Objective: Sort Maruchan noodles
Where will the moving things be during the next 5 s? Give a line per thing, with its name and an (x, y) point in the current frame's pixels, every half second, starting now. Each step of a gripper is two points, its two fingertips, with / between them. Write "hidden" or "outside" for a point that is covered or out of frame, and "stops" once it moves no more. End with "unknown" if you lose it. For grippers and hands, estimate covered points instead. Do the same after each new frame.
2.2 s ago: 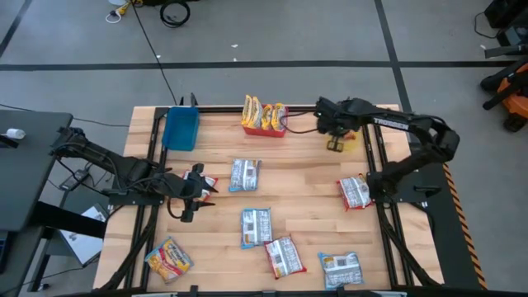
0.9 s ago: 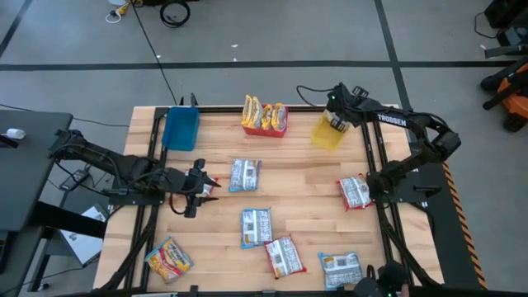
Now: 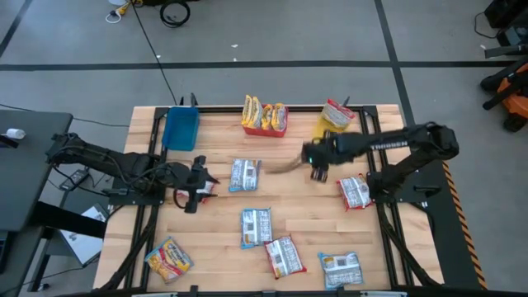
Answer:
red noodle packet: (355, 193) (355, 193) (348, 191) (341, 189) (337, 188) (337, 187) (337, 187) (344, 188) (336, 176) (327, 128) (336, 123)
robot's right gripper: (316, 161)/(319, 151) (340, 191)/(348, 185) (341, 199)/(347, 196) (336, 179)/(337, 179) (329, 170)/(330, 169) (304, 177)/(304, 174) (331, 181)/(326, 175) (340, 188)/(335, 185) (326, 178)/(326, 178) (340, 118)/(340, 118) (342, 122)/(343, 122)

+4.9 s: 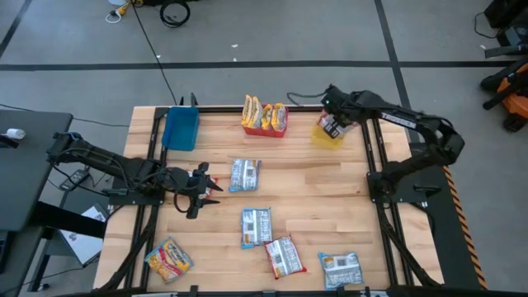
red noodle packet: (198, 186) (198, 186) (198, 186) (198, 186) (198, 186) (198, 186) (198, 186) (198, 186) (197, 182) (196, 177) (195, 173)
robot's left gripper: (223, 191)/(221, 202) (223, 191)/(221, 202) (223, 191)/(221, 202) (224, 192)/(221, 203) (220, 201)/(216, 212) (211, 199)/(210, 210) (193, 196)/(194, 205) (182, 196)/(184, 205) (187, 196)/(188, 206) (193, 190)/(193, 199) (192, 183)/(192, 187)
robot's right gripper: (341, 119)/(341, 119) (333, 117)/(333, 117) (330, 113)/(334, 110) (332, 137)/(337, 136) (326, 123)/(330, 122) (329, 115)/(334, 115) (328, 117)/(333, 115) (326, 127)/(330, 126) (321, 131)/(325, 130) (319, 134)/(323, 132) (312, 137)/(315, 135)

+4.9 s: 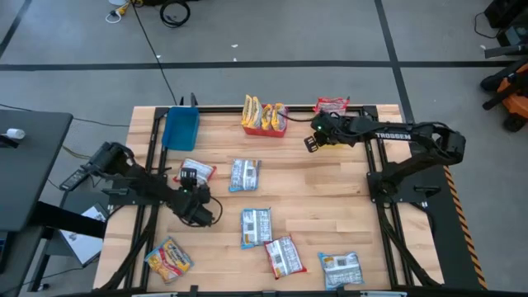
red noodle packet: (195, 174) (215, 185) (231, 196) (240, 198) (248, 185) (256, 164) (294, 137) (329, 115) (332, 125) (333, 131) (327, 129)
robot's left gripper: (192, 182)/(192, 189) (203, 191)/(203, 192) (218, 197)/(218, 198) (223, 200)/(223, 201) (232, 195)/(232, 196) (229, 171)/(229, 180) (214, 164)/(215, 178) (212, 174)/(211, 188) (206, 185)/(205, 199) stops
robot's right gripper: (316, 136)/(319, 134) (284, 163)/(285, 157) (269, 194)/(269, 186) (252, 207)/(253, 188) (249, 209)/(248, 191) (250, 180)/(251, 177) (302, 119)/(304, 119) (325, 118)/(327, 120) (335, 126)/(336, 128) (332, 130)/(333, 133) (325, 130)/(326, 133)

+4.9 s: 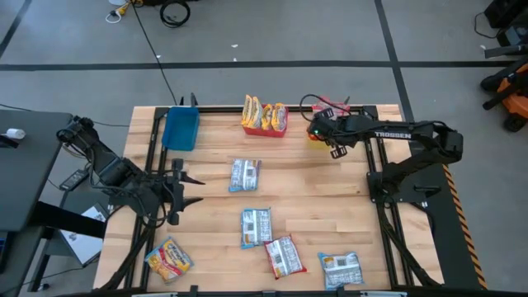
yellow plastic bin: (325, 131) (334, 138) (336, 137) (336, 135) (338, 134) (338, 133) (339, 133) (340, 133) (341, 133) (344, 132) (347, 132)
red noodle packet: (332, 112) (338, 118) (338, 118) (338, 116) (337, 115) (337, 115) (336, 115) (337, 115) (339, 114) (342, 114) (345, 113)
red noodle packet: (328, 118) (336, 124) (337, 124) (337, 122) (337, 121) (336, 120) (336, 120) (337, 120) (339, 120) (342, 120) (345, 119)
red noodle packet: (325, 128) (333, 134) (337, 134) (339, 132) (339, 130) (339, 129) (340, 129) (340, 129) (341, 128) (344, 128) (347, 127)
robot's left gripper: (205, 184)/(204, 198) (205, 184)/(204, 198) (205, 184)/(204, 198) (206, 184)/(204, 199) (206, 185)/(205, 199) (206, 185)/(205, 199) (206, 185)/(205, 199) (205, 186)/(204, 200) (205, 185)/(204, 199) (205, 185)/(204, 199) (214, 191)/(213, 205)
robot's right gripper: (325, 131)/(326, 133) (339, 138)/(340, 141) (340, 140)/(342, 143) (342, 135)/(345, 139) (341, 132)/(346, 138) (339, 116)/(348, 123) (333, 116)/(345, 119) (339, 141)/(351, 139) (336, 133)/(348, 132) (338, 131)/(350, 129) (308, 148)/(319, 141)

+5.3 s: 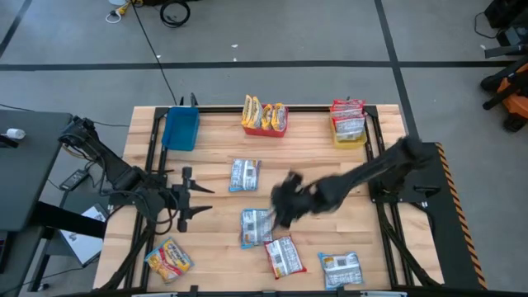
red noodle packet: (285, 257) (285, 257) (285, 257) (286, 255) (291, 251) (293, 252) (294, 253) (295, 254) stops
robot's left gripper: (214, 193)/(213, 207) (214, 195)/(212, 209) (213, 195)/(211, 209) (213, 195)/(211, 209) (213, 195)/(211, 209) (211, 205)/(208, 219) stops
robot's right gripper: (272, 203)/(276, 189) (266, 259)/(262, 245) (285, 280)/(282, 268) (298, 286)/(297, 275) (307, 239)/(307, 229) (287, 240)/(288, 231) (294, 246)/(293, 238) (299, 250)/(301, 242) (302, 248)/(304, 239) (299, 252)/(302, 237) (294, 251)/(296, 238)

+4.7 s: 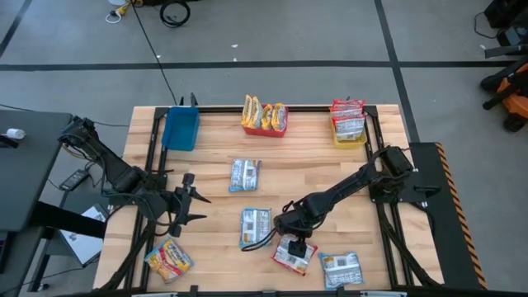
red noodle packet: (295, 254) (292, 254) (294, 216) (310, 156) (340, 132) (347, 129) (349, 130) stops
robot's left gripper: (211, 203)/(208, 216) (211, 203)/(208, 216) (211, 203)/(208, 216) (211, 202)/(208, 215) (211, 201)/(208, 215) (211, 200)/(209, 214) (211, 200)/(209, 214) (211, 200)/(208, 214) (211, 200)/(208, 214) (210, 193)/(209, 206) (220, 176)/(224, 186)
robot's right gripper: (297, 252)/(301, 237) (293, 247)/(293, 239) (299, 214)/(299, 214) (323, 139)/(323, 138) (351, 127)/(352, 126) (359, 128)/(359, 128) (348, 133)/(348, 132) (348, 143)/(348, 142) (354, 144)/(354, 141) (344, 142)/(347, 130) (293, 167)/(297, 155)

